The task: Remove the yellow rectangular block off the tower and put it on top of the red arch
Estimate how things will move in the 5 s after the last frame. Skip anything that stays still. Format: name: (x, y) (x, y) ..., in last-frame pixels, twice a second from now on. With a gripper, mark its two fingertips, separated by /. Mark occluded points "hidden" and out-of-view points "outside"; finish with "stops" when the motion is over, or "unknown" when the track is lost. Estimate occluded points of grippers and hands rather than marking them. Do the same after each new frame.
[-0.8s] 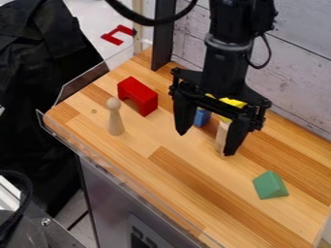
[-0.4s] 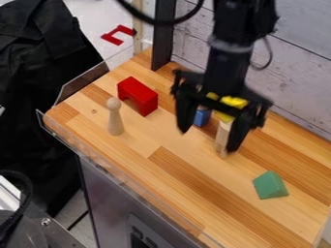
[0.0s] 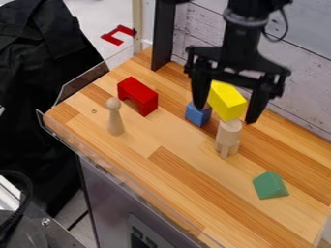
yellow rectangular block: (224, 97) (224, 97) (224, 97) (224, 97) (224, 97) (224, 97) (224, 97) (212, 82) (184, 63) (146, 60) (134, 72)
black robot gripper: (199, 108)/(250, 123) (206, 93)/(258, 90) (217, 92)/(266, 83) (214, 91)/(259, 80) (209, 92)/(249, 79) (213, 101)/(252, 88) (219, 107)/(244, 98) (206, 91)/(232, 81) (178, 72)/(204, 61) (143, 69)/(166, 56) (132, 82)/(152, 68)

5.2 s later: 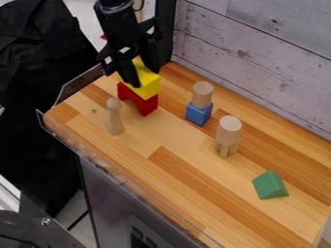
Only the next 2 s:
black robot gripper: (137, 87)/(156, 73) (137, 87)/(157, 73) (132, 89)/(154, 73) (137, 84)/(169, 68) (161, 95)/(209, 98)

